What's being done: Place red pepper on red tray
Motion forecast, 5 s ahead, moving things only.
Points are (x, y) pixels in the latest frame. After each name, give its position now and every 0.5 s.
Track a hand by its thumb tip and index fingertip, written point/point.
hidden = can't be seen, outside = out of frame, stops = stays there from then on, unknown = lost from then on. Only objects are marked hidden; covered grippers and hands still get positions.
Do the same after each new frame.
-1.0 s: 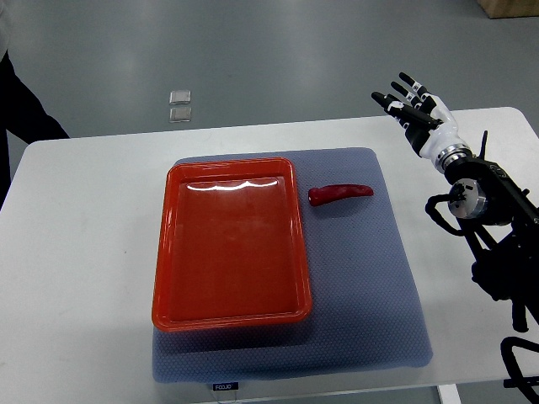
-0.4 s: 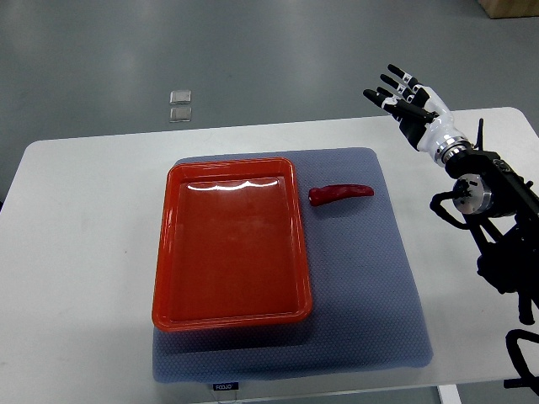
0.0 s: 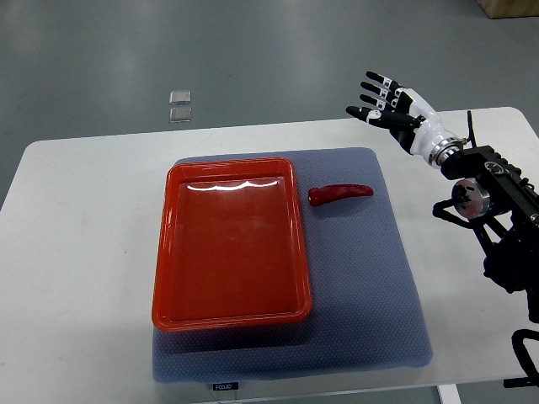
red pepper: (339, 194) (339, 194) (339, 194) (339, 194) (340, 192) (341, 186) (312, 194) (265, 210) (230, 225) (237, 230) (238, 231)
white and black robot hand: (369, 117)/(348, 109) (331, 156)/(349, 127) (332, 199)/(314, 148) (339, 208)/(316, 163) (339, 205)/(318, 175) (340, 196)/(323, 176) (314, 203)/(296, 187) (269, 219)/(248, 204) (234, 233)/(208, 213) (254, 206)/(232, 165) (275, 152)/(282, 111)

